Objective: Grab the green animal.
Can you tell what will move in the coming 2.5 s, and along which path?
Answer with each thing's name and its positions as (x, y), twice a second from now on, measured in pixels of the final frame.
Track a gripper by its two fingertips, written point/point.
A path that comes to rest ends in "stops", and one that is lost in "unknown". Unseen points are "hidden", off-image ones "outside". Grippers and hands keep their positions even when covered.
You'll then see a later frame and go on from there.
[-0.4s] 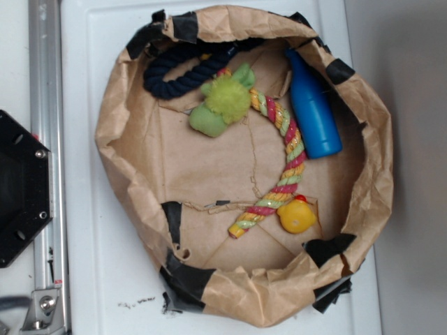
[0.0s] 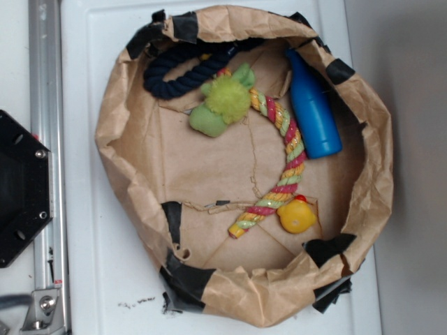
green plush animal: (221, 101) (221, 101) (221, 100) (225, 104) (250, 129) (256, 136)
black robot gripper: outside outside (221, 172)/(200, 105) (249, 143)/(225, 86) (263, 152)/(256, 112) (264, 163)/(269, 115)

